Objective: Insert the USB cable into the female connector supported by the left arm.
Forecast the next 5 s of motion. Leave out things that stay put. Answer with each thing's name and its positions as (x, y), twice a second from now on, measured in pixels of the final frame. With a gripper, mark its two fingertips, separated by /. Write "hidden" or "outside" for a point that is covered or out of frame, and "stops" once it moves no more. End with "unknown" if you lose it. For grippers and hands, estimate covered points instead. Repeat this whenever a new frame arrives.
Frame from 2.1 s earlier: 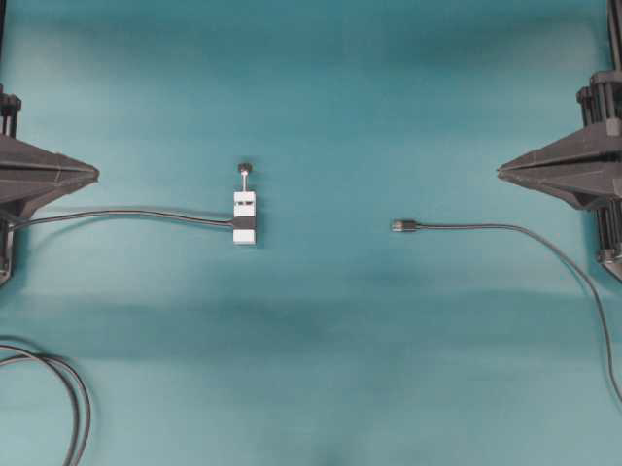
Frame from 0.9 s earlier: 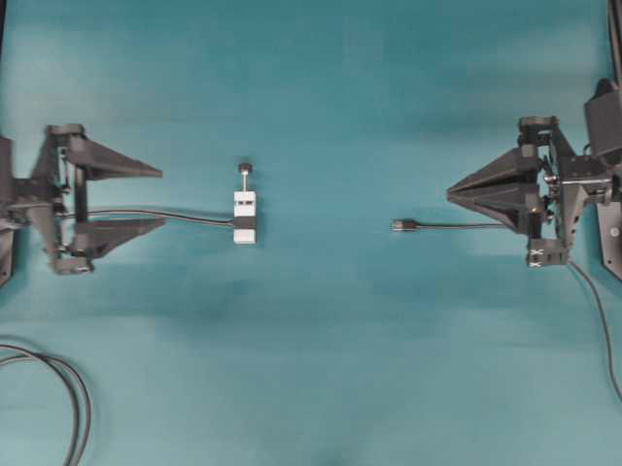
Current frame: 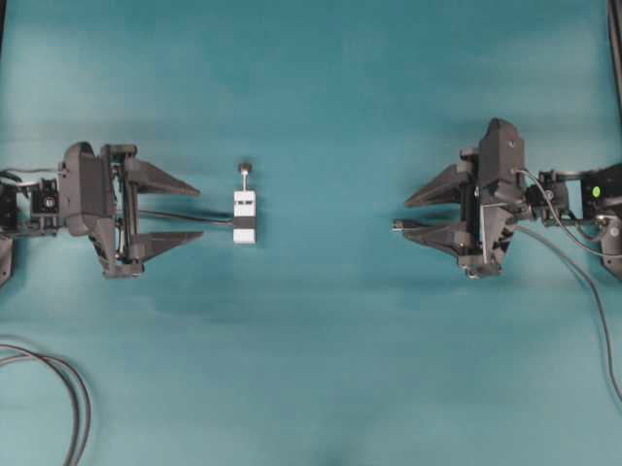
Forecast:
black male USB cable plug: (405, 225) (405, 225) (401, 227) (398, 228) (394, 229) (368, 217) (341, 211) (316, 215) (291, 220) (279, 226) (290, 234)
robot's left gripper: (202, 187)/(204, 239) (200, 188)/(202, 240) (201, 187)/(202, 239) (201, 188)/(202, 239) (201, 188)/(202, 240) (217, 201)/(216, 250) (227, 189)/(230, 238) (233, 188)/(236, 237) stops
robot's right gripper: (408, 234)/(411, 194) (417, 239)/(419, 199) (417, 233)/(419, 205) (409, 243)/(409, 220) (403, 235)/(403, 218) (374, 221)/(374, 203) (345, 219)/(345, 201) (314, 223)/(314, 206) (297, 229)/(297, 212) (275, 235)/(276, 217) (295, 241)/(295, 224)

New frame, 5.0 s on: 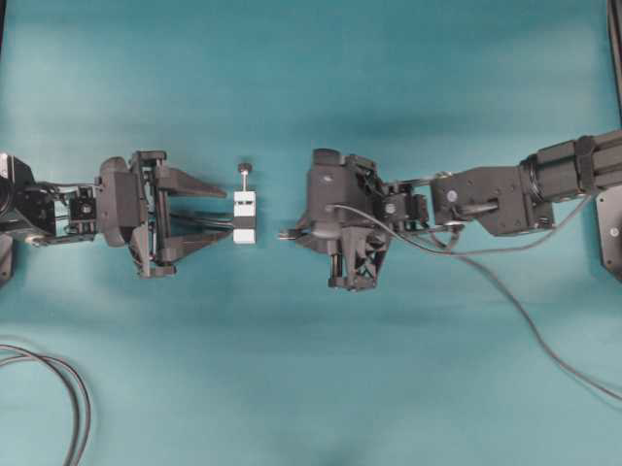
robot's left gripper: (232, 189)/(235, 238) (235, 189)/(238, 238) (235, 195)/(237, 244) (223, 199)/(224, 247) (223, 199)/(224, 247) (237, 192)/(239, 240) stops
robot's right gripper: (295, 241)/(295, 224) (291, 237)/(291, 220) (259, 244)/(261, 226) (274, 233)/(275, 216) (271, 220)/(273, 203) (273, 227)/(274, 210) stops

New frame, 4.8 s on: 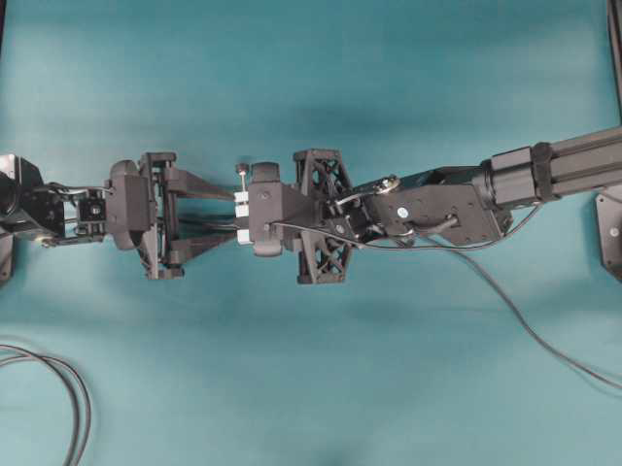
robot's right gripper: (274, 230)/(274, 213) (274, 227)/(273, 209) (273, 230)/(272, 213) (277, 231)/(275, 213) (275, 231)/(274, 214) (271, 228)/(270, 210) (270, 229)/(268, 212) (268, 230)/(266, 212) (267, 233)/(265, 216) (268, 234)/(267, 217) (262, 231)/(261, 213)

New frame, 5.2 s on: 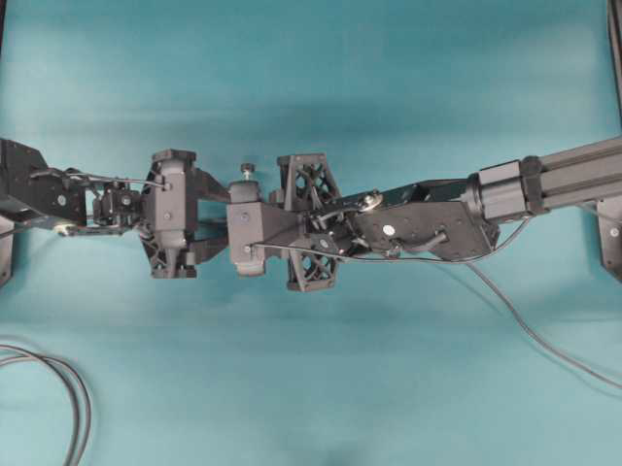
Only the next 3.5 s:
robot's left gripper: (248, 201)/(247, 249) (251, 202)/(249, 250) (237, 202)/(234, 252) (201, 199)/(199, 250) (160, 182)/(160, 237) (108, 173)/(108, 232) (95, 177)/(94, 235) (96, 182)/(94, 238)
robot's right gripper: (261, 230)/(260, 212) (260, 233)/(259, 216) (264, 234)/(263, 217) (314, 240)/(315, 196) (359, 241)/(358, 194) (422, 235)/(415, 185) (427, 206)/(422, 156) (435, 215)/(428, 165)

